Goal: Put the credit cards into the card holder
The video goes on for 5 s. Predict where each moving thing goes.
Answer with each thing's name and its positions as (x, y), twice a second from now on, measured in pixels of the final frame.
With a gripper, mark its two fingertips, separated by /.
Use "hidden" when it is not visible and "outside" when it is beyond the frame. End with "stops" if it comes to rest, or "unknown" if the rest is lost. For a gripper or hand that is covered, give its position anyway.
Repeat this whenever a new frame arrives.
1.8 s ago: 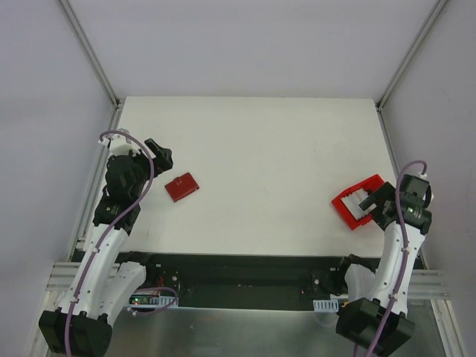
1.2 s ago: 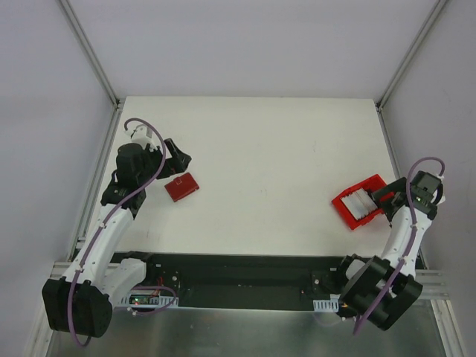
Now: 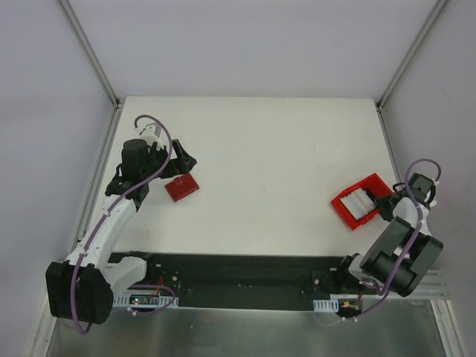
red bin of cards: (361, 202) (341, 192) (321, 182) (295, 172) (275, 171) (263, 174) (259, 174) stops
dark red card holder: (182, 187) (182, 187) (182, 187) (182, 187) (182, 187) (182, 187) (182, 187) (182, 187) (182, 187) (185, 186) (196, 188)
robot's left gripper: (176, 163)/(196, 159) (176, 164)/(196, 160) (177, 176)/(197, 170) (176, 182)/(196, 174) (175, 185)/(195, 177) (175, 189)/(194, 180) (175, 191)/(194, 183) (170, 193)/(190, 183) (161, 188)/(182, 177) (174, 190)/(184, 184) (183, 188)/(183, 188)
robot's right gripper: (378, 205)/(380, 210) (370, 202)/(371, 205) (343, 189)/(344, 192) (309, 173)/(311, 176) (289, 174)/(291, 177) (280, 177)/(282, 180) (272, 175)/(274, 181) (267, 168)/(274, 181) (265, 171)/(276, 185) (286, 179)/(301, 190) (291, 189)/(309, 196)

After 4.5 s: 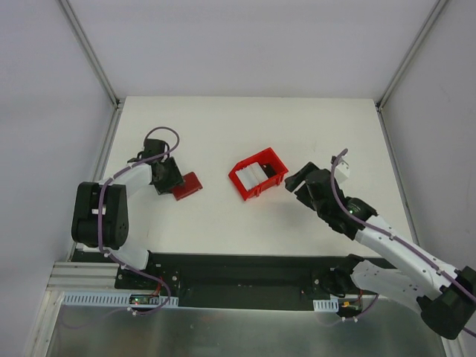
dark red card holder: (186, 186) (198, 190) (225, 212) (238, 219) hidden (252, 220) (252, 223) stops
robot's left gripper: (175, 189)/(184, 185) (183, 189)/(183, 189) (215, 211)/(215, 211) (236, 218)/(236, 218) (240, 217)/(240, 217) (254, 226)/(254, 226) (263, 239)/(263, 239) (250, 231)/(265, 247) (229, 219)/(243, 223) (236, 224)/(247, 225) (244, 219)/(250, 218)
robot's right gripper: (288, 179)/(302, 190) (291, 190)/(309, 197) (291, 201)/(309, 206) (289, 210)/(306, 215) (260, 222)/(266, 225) (251, 227)/(257, 230) (266, 221)/(275, 226) (278, 224)/(289, 228) (267, 226)/(278, 229) (258, 225)/(266, 228) (255, 229)/(259, 230)

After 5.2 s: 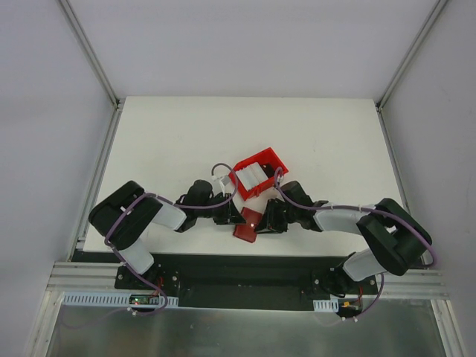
dark red card holder: (248, 225) (246, 225) (245, 229) (244, 232) (244, 232) (242, 229) (240, 226) stops
robot's left gripper: (245, 222)/(246, 221) (248, 220)/(248, 220) (246, 228)/(246, 228) (246, 229)/(246, 229) (245, 229)/(245, 229) (245, 226)/(245, 226) (240, 224)/(240, 224) (236, 221)/(236, 221) (231, 220)/(237, 219) (219, 213)/(233, 213) (235, 220)/(244, 221)
robot's right gripper: (255, 230)/(257, 231) (254, 229)/(256, 230) (254, 224)/(260, 223) (248, 231)/(252, 229) (246, 236)/(249, 235) (238, 248)/(238, 248) (253, 239)/(254, 238) (249, 222)/(250, 222) (252, 227)/(254, 227) (252, 228)/(254, 228) (253, 224)/(256, 224)

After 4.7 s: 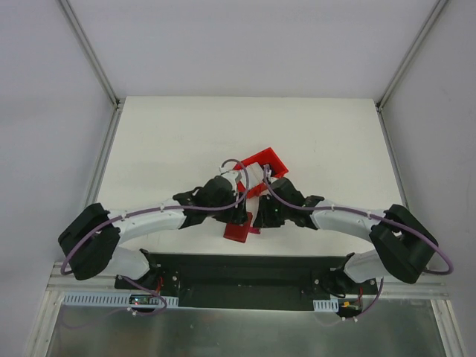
robot's left gripper: (234, 214)/(247, 217) (235, 220)/(241, 221) (235, 220)/(240, 220) (235, 219)/(240, 220) (234, 219)/(246, 222) (240, 221)/(255, 227) (239, 219)/(252, 225) (231, 222)/(246, 228) (236, 224)/(239, 226) (236, 215)/(238, 215) (224, 220)/(228, 220)

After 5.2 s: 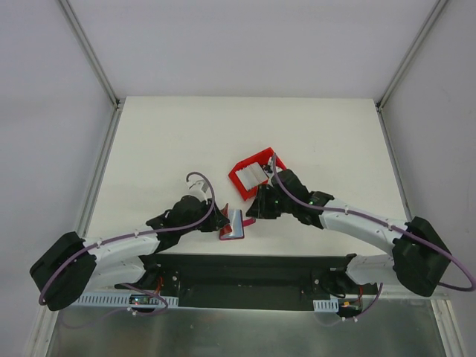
robot's left gripper: (225, 220)/(229, 220) (221, 220)/(226, 219) (218, 220)/(229, 219) (216, 216)/(227, 215) (217, 216)/(221, 215) (213, 219)/(213, 219) (209, 224)/(209, 224) (209, 223)/(209, 223) (210, 223)/(210, 223) stops
robot's right gripper: (247, 214)/(250, 214) (232, 224)/(234, 224) (224, 225)/(226, 224) (221, 227)/(227, 226) (218, 225)/(229, 225) (217, 225)/(228, 225) (229, 216)/(240, 216) (237, 225)/(247, 225) (236, 225)/(246, 226) (230, 225)/(240, 226) (214, 216)/(223, 217)

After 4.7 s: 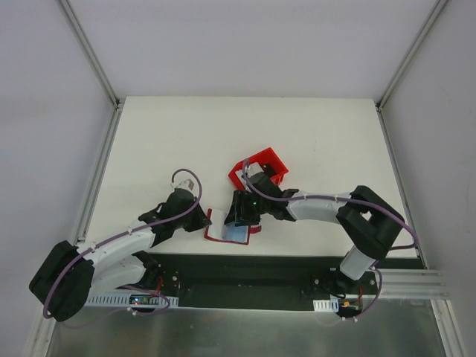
dark red card holder: (228, 227) (230, 226) (231, 225) (232, 225) (232, 225) (234, 224) (235, 223) stops
robot's left gripper: (211, 221)/(211, 221) (214, 223)/(214, 223) (214, 222)/(214, 222) (215, 222)/(215, 222) (215, 222)/(215, 222) (216, 222)/(216, 222) (218, 220)/(218, 220) (220, 216)/(220, 216) stops
robot's right gripper: (225, 223)/(234, 224) (213, 214)/(222, 215) (237, 217)/(248, 218) (240, 222)/(251, 223) (235, 222)/(246, 223) (213, 215)/(223, 215) (238, 167)/(252, 167) (248, 171)/(265, 168) (246, 171)/(265, 167) (246, 173)/(262, 170) (249, 171)/(261, 169)

